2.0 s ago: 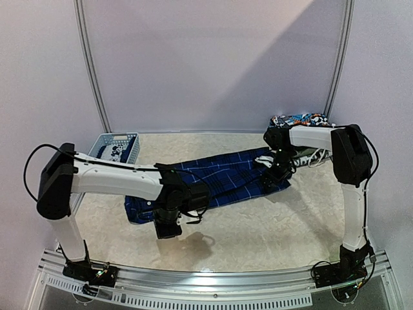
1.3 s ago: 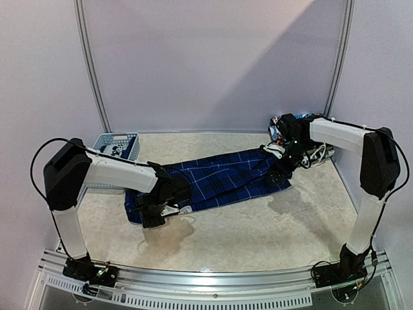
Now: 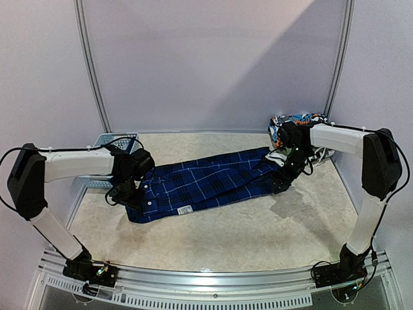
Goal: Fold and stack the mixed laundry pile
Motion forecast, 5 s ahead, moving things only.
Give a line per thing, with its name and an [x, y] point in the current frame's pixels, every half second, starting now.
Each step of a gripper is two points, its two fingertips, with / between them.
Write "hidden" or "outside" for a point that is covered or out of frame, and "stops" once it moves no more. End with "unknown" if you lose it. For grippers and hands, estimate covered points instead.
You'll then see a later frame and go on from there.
blue plaid shirt: [204, 185] [204, 185] [203, 188] [195, 191] [194, 192] [195, 194] [197, 196] [211, 198] [218, 199] stops
robot's left gripper: [125, 204]/[135, 208] [133, 215]/[139, 216] [138, 222]/[138, 222] [135, 231]/[135, 231] [190, 238]/[199, 242] [191, 223]/[201, 233] [192, 241]/[199, 249] [236, 243]/[237, 244] [233, 198]/[244, 212] [186, 205]/[196, 216] [182, 234]/[182, 253]
robot's right gripper: [274, 192]/[287, 179] [276, 197]/[288, 183] [274, 197]/[286, 184] [260, 179]/[271, 166] [251, 164]/[264, 150] [273, 152]/[290, 138] [295, 139]/[317, 129] [283, 153]/[299, 145] [278, 162]/[291, 156] [275, 205]/[277, 186] [262, 256]/[252, 230]

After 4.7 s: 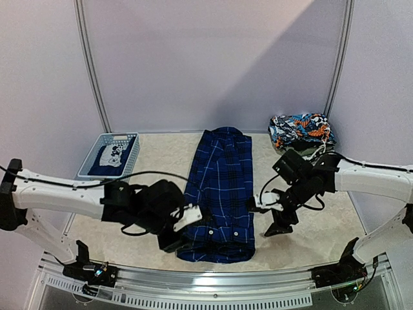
blue plaid shirt: [218, 199] [218, 199] [219, 198] [222, 196] [223, 195] [224, 193] [226, 184] [228, 175] [227, 170] [227, 166] [226, 164]
robot's left gripper: [187, 231]/[191, 247] [179, 237]/[175, 256] [172, 231]/[169, 250] [189, 242]/[184, 260] [208, 241]/[205, 258] [207, 246]/[207, 246] [216, 222]/[216, 222] [209, 180]/[209, 180] [210, 160]/[210, 160] [212, 152]/[212, 152] [211, 149]/[211, 149]
robot's right gripper: [266, 235]/[261, 212] [255, 259]/[245, 233] [244, 254]/[240, 242] [256, 242]/[256, 239] [259, 241]/[258, 238] [260, 239]/[260, 237] [262, 218]/[262, 217] [263, 178]/[263, 176] [255, 161]/[255, 160] [249, 154]/[249, 154] [247, 157]/[247, 156]

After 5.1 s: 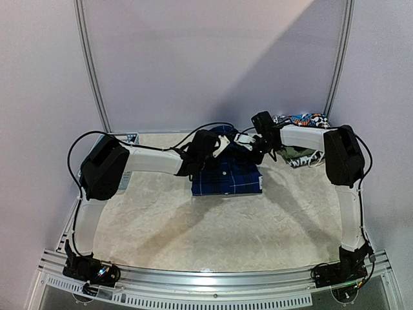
robot's left gripper: [210, 148]/[212, 151] [209, 146]/[213, 152] [204, 144]/[211, 153] [186, 126]/[198, 136] [213, 175]/[215, 181] [215, 177]/[218, 182] [209, 165]/[214, 175] [203, 184]/[203, 196] [204, 185]/[203, 198] [204, 178]/[202, 187] [201, 182]/[201, 182]
robot's right gripper: [246, 157]/[247, 156] [245, 156]/[246, 155] [247, 155]/[251, 148] [258, 139]/[268, 128] [253, 172]/[254, 168] [248, 176]/[250, 174] [255, 174]/[261, 168] [263, 196]/[262, 182] [255, 196]/[252, 182] [253, 189]/[252, 182] [252, 183]/[252, 181]

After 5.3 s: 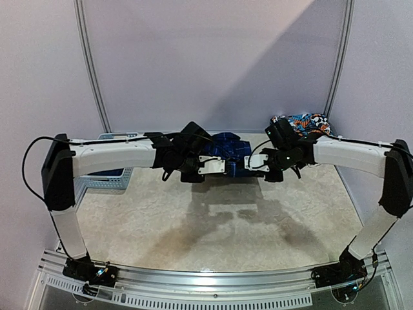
blue plaid shirt: [228, 158] [234, 173] [236, 180] [236, 180] [235, 173] [234, 166] stops
robot's left gripper: [203, 171]/[203, 171] [209, 173]/[209, 173] [211, 170]/[211, 170] [212, 152]/[212, 153] [201, 130]/[211, 143] [197, 107]/[212, 118] [221, 137]/[232, 140] [207, 148]/[216, 142] [194, 124]/[206, 119] [191, 142]/[205, 137] [196, 163]/[212, 153]
robot's right gripper: [258, 174]/[257, 172] [270, 179]/[270, 178] [273, 179]/[273, 177] [265, 157]/[265, 156] [249, 142]/[260, 132] [258, 131]/[272, 123] [252, 145]/[259, 144] [249, 153]/[258, 156] [259, 135]/[273, 134] [250, 156]/[262, 145] [247, 174]/[259, 164]

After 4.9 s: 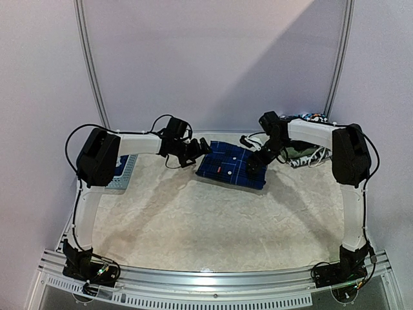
blue plaid shirt: [234, 166] [232, 165] [227, 164] [209, 160] [159, 134] [169, 141] [182, 151] [188, 160] [193, 168] [197, 174] [197, 174]
robot's left gripper: [195, 161]/[211, 151] [206, 163]/[216, 152] [214, 164]/[216, 162] [194, 147]/[194, 147] [156, 121]/[156, 121] [168, 128]/[169, 129] [184, 138]/[189, 139] [221, 148]/[241, 146] [153, 154]/[173, 154] [166, 164]/[184, 163] [161, 156]/[180, 158]
robot's right gripper: [247, 172]/[259, 163] [245, 177]/[257, 167] [244, 177]/[255, 168] [256, 155]/[268, 145] [266, 159]/[278, 148] [269, 168]/[281, 157] [272, 167]/[283, 156] [282, 168]/[298, 161] [269, 172]/[280, 176] [243, 185]/[257, 190] [233, 182]/[246, 189]

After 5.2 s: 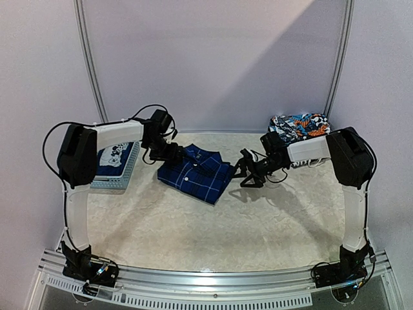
blue plaid shirt: [197, 174] [207, 179] [210, 180] [224, 170] [248, 155] [260, 144] [271, 132] [283, 124] [294, 119] [304, 114] [303, 116]
robot's left gripper: [165, 160]/[182, 161] [180, 178]/[196, 179] [185, 180]/[201, 179] [164, 156]/[186, 157] [154, 160]/[176, 162] [154, 162]/[176, 165] [155, 163]/[177, 166] [157, 166]/[179, 169] [160, 169]/[181, 172] [162, 173]/[184, 176] [164, 175]/[185, 178]
robot's right gripper: [229, 178]/[242, 186] [223, 173]/[236, 182] [231, 180]/[237, 183] [243, 160]/[244, 160] [266, 145]/[267, 145] [278, 132]/[279, 132] [284, 119]/[285, 119] [294, 107]/[294, 106] [307, 102]/[308, 101] [320, 108]/[322, 107] [318, 108]/[331, 98]

